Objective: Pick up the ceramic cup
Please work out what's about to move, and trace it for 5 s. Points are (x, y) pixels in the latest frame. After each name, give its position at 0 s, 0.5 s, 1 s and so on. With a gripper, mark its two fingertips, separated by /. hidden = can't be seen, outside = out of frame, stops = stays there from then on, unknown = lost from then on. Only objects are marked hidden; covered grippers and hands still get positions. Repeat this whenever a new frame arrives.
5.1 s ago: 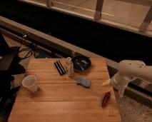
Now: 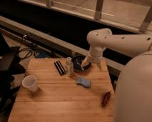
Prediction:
robot's right gripper: (83, 68)/(101, 71) (82, 65)/(99, 68) (81, 63)/(98, 66) (80, 62)/(97, 64) (79, 60)/(95, 62) (76, 59)/(92, 60) (73, 57)/(90, 58) (55, 59)/(74, 59) (41, 62)/(61, 62) (43, 63)/(62, 63) (42, 63)/(61, 63)

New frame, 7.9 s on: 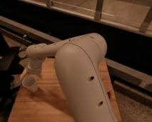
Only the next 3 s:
translucent white cup: (30, 84) (30, 84) (30, 84) (30, 84) (30, 82) (27, 80) (27, 80)
robot's right gripper: (22, 80)/(41, 80) (23, 80)/(42, 80) (28, 82)/(45, 82) (32, 83)/(41, 83) (33, 82)/(38, 82) (32, 79)/(38, 80) (32, 79)/(37, 79)

